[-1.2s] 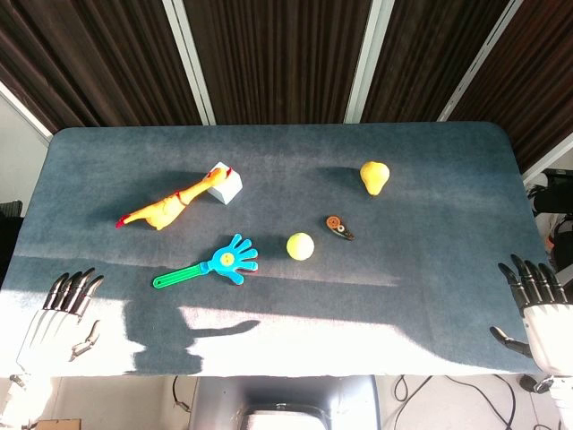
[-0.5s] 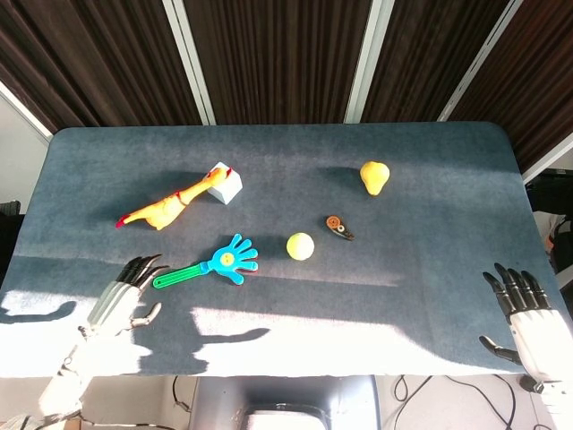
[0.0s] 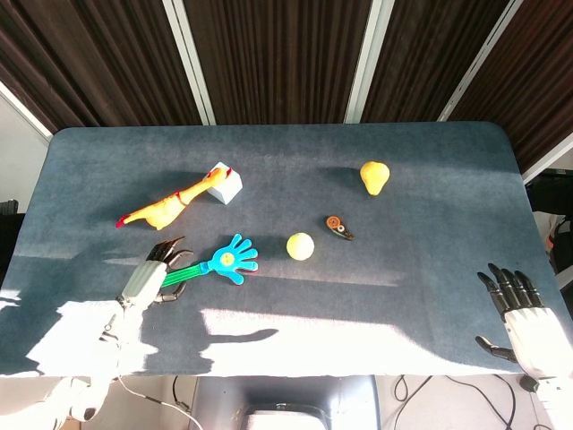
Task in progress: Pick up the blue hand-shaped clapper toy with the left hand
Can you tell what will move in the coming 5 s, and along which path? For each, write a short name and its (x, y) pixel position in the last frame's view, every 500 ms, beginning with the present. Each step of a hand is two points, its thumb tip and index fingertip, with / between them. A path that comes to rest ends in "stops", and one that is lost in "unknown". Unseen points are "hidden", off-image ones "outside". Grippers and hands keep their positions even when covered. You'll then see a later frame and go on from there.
blue hand-shaped clapper toy: (212, 264) (214, 263) (214, 263) (216, 263) (215, 260) (210, 252) (179, 237) (177, 244) (202, 262) (106, 219) (150, 235)
left robot hand: (184, 282)/(193, 253) (191, 276)/(198, 251) (199, 275)/(205, 256) (203, 273)/(208, 259) (202, 270)/(207, 256) (197, 265)/(202, 251) (173, 259)/(173, 240) (165, 265)/(168, 245) (179, 274)/(186, 259) (109, 250)/(123, 235) (145, 258)/(152, 241)
right robot hand: (475, 338)/(477, 272) (475, 339)/(476, 273) (475, 339)/(476, 273) (476, 339)/(477, 273) (475, 340)/(476, 274) (474, 341)/(474, 275) (474, 343)/(473, 276) (473, 345)/(471, 278) stops

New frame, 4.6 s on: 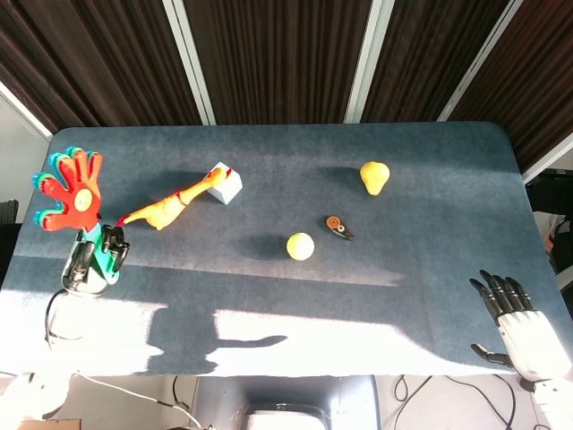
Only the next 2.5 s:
blue hand-shaped clapper toy: (81, 208) (167, 242) (193, 260) (208, 271) stops
left robot hand: (90, 244)/(107, 228) (158, 262)/(163, 244) (178, 272)/(184, 257) (189, 278)/(196, 254) (166, 290)/(171, 249) (133, 309)/(135, 265)

